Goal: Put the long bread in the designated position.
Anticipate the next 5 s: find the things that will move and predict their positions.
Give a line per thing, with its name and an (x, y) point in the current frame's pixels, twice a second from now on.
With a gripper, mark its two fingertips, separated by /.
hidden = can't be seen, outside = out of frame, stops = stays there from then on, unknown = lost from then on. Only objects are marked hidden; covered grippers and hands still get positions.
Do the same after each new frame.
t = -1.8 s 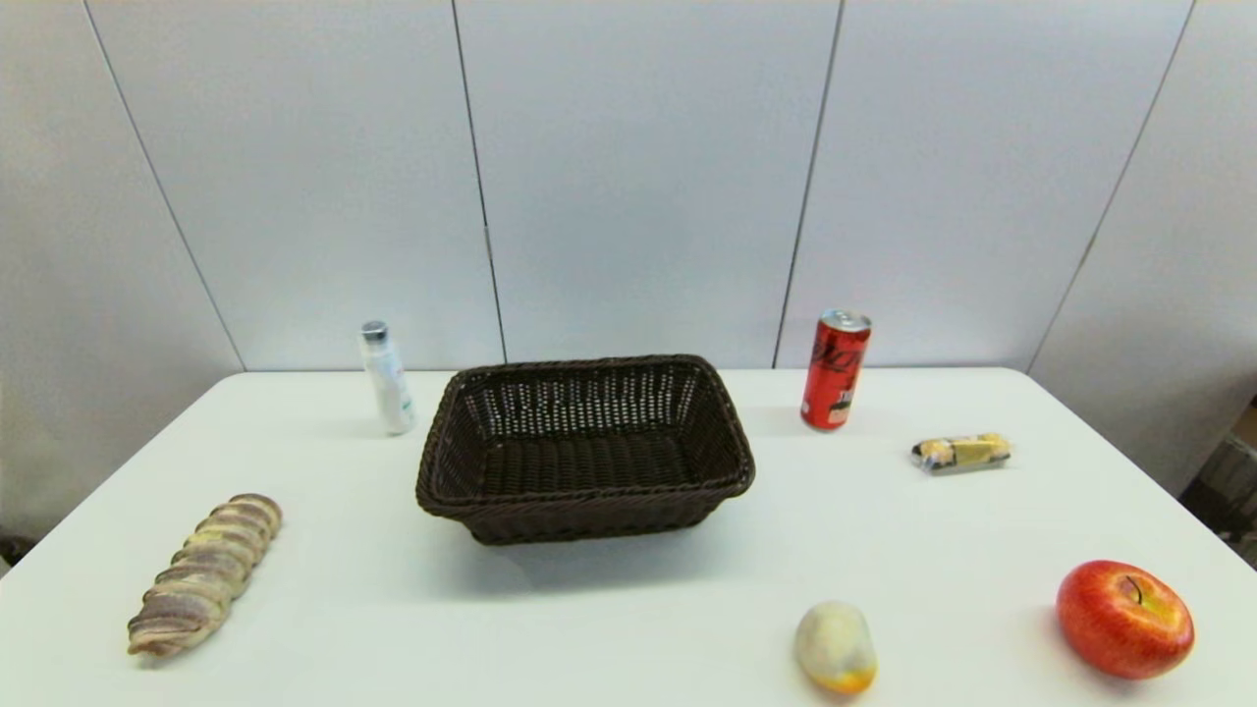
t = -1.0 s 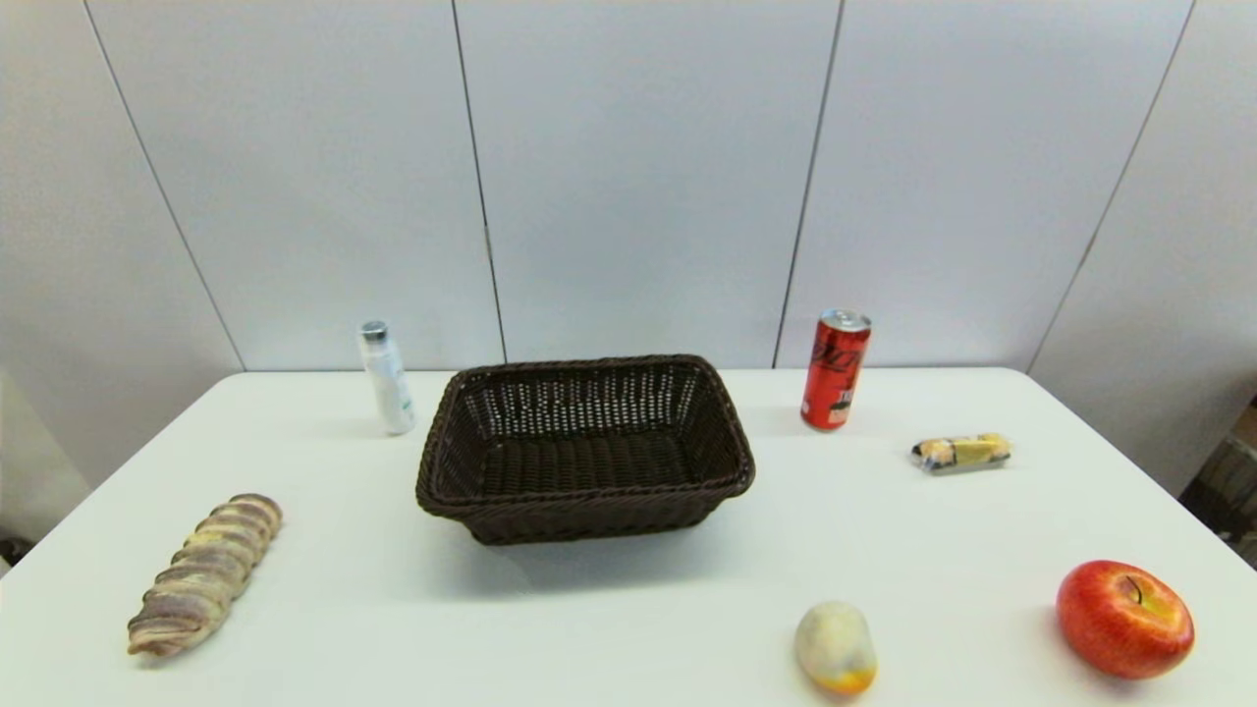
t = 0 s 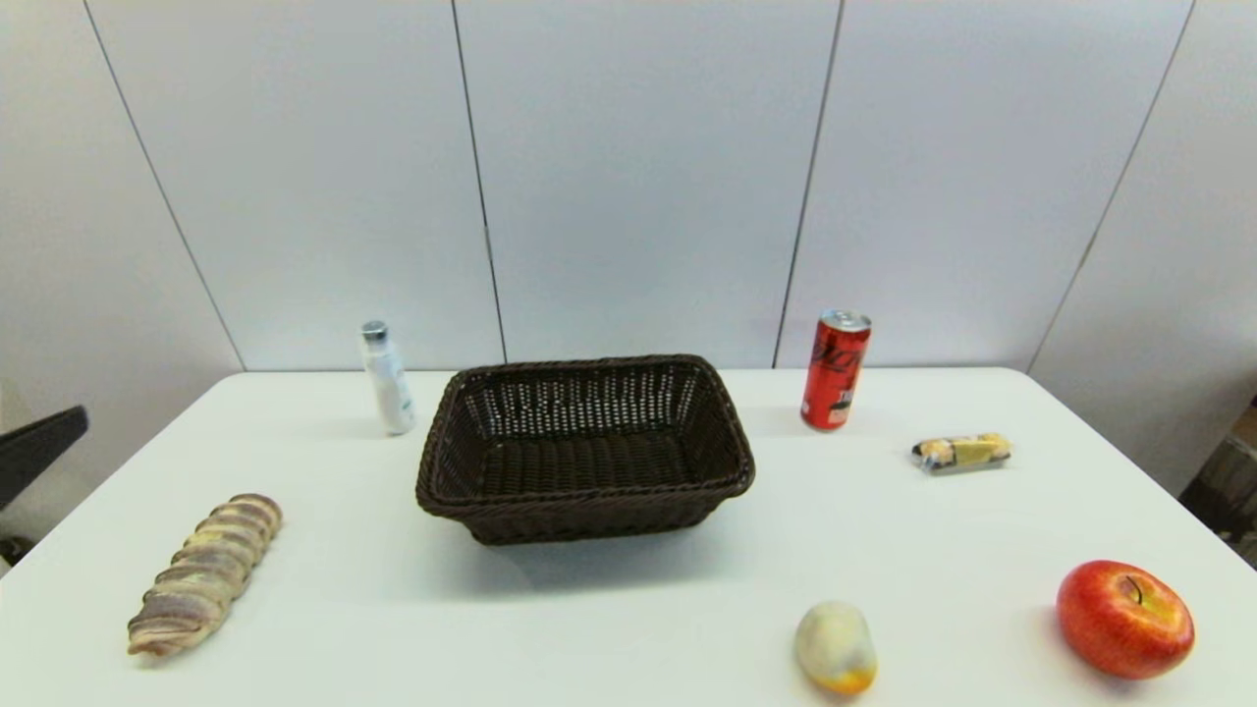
long striped bread: (206, 573) (206, 573) (206, 573) (206, 573) (201, 575) (208, 556) (257, 526) (354, 500) (451, 473) (514, 550) (531, 661)
robot's left gripper: outside/(84, 409) (114, 452)/(237, 458) (139, 523)/(252, 523) (154, 546)/(263, 544) (181, 545)/(249, 543) (217, 551)/(224, 551) (278, 443)/(285, 444) (395, 294)/(401, 297) (473, 330)/(477, 334) (542, 529)/(545, 537) (554, 638)/(556, 647)

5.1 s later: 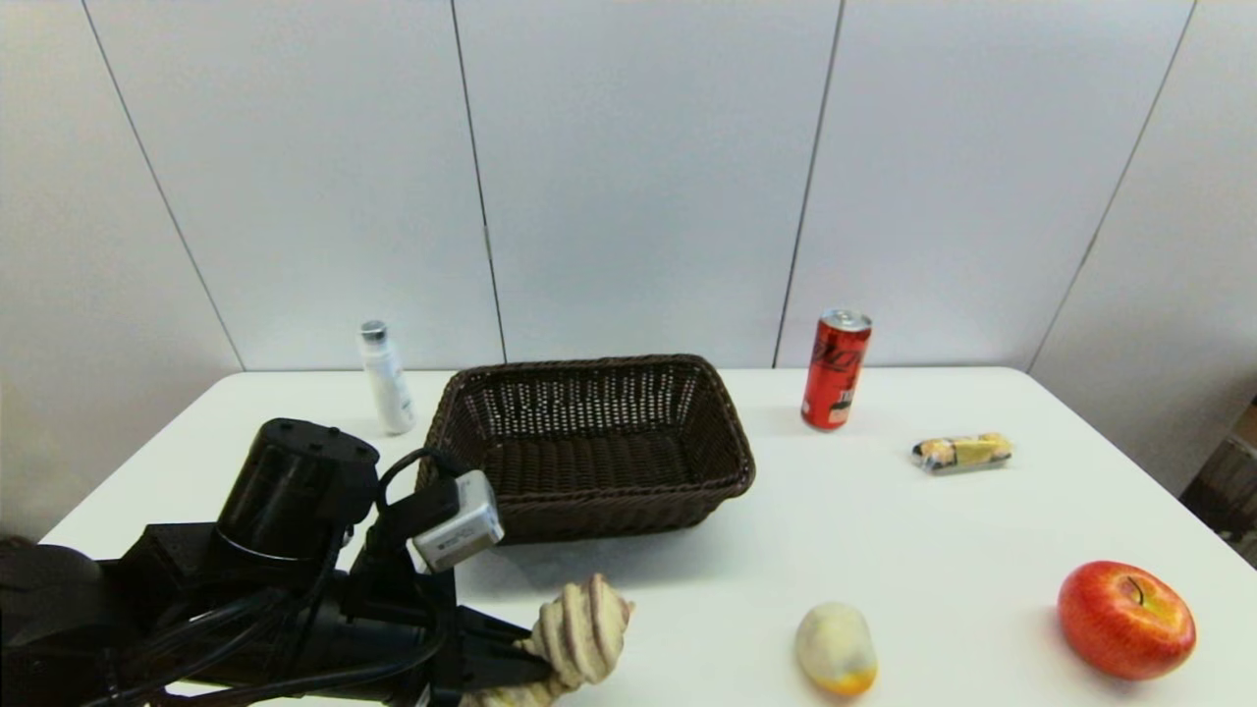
long striped bread: (534, 679) (551, 643) (555, 633) (558, 626) stops
robot's left gripper: (556, 648)/(559, 656) (578, 619)/(581, 626) (567, 576)/(589, 624) (562, 563)/(597, 642) (511, 566)/(552, 655) (348, 600)/(411, 662) (214, 538)/(316, 541) (97, 397)/(221, 394) outside/(22, 430) outside/(20, 665) outside

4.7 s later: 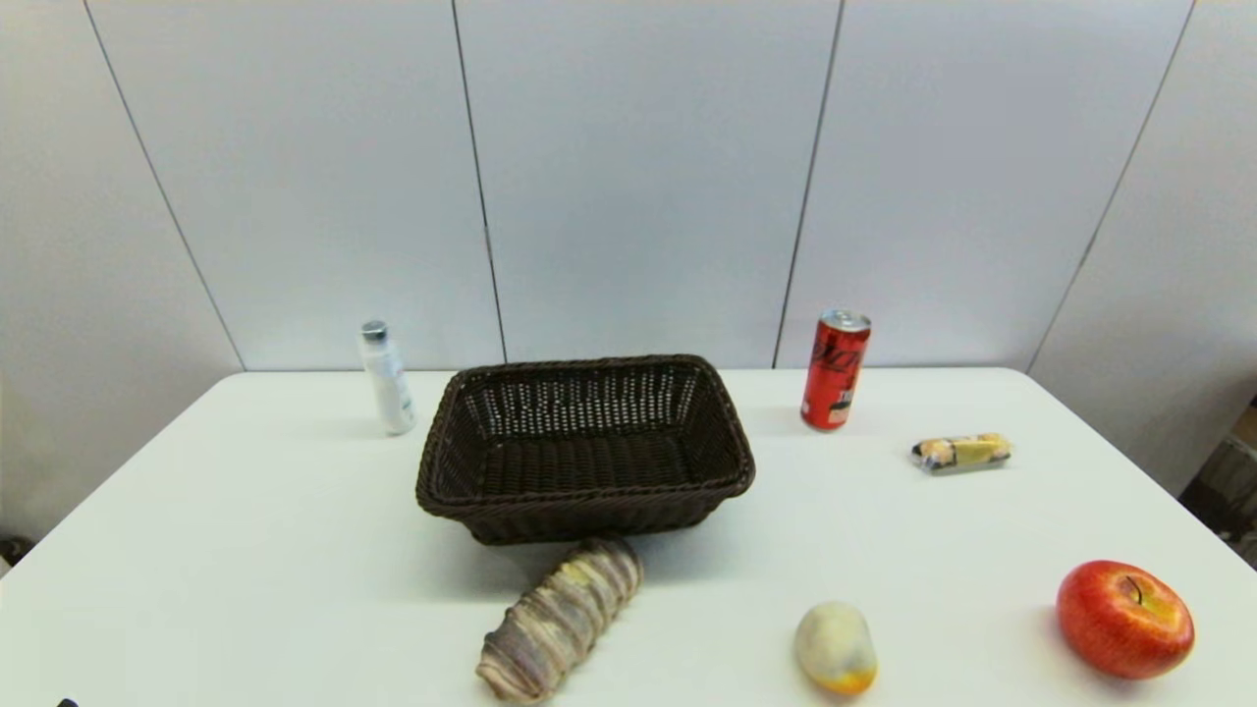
robot's left gripper: outside/(64, 704) outside stops

